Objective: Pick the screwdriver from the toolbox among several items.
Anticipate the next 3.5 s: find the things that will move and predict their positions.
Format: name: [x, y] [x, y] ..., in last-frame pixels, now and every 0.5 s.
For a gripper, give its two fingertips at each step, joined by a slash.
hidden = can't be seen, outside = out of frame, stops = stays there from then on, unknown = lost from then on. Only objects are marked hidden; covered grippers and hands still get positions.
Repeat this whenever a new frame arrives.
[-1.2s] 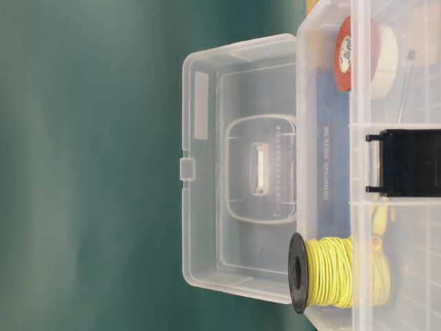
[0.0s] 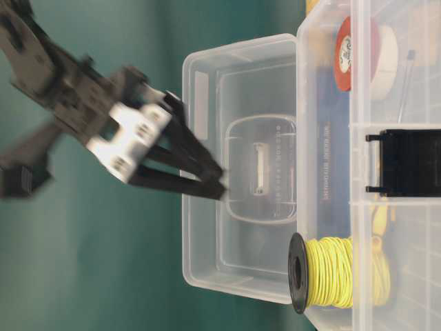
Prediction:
yellow-handled screwdriver: [389, 168] [389, 168] [361, 170] [326, 174] [290, 178] [433, 214] hidden hidden
black robot gripper: [224, 192]/[223, 174] [353, 198]/[351, 187] [359, 201]/[357, 188] [330, 204]/[330, 187] [302, 207]/[302, 185] outside outside [348, 153]/[352, 143]

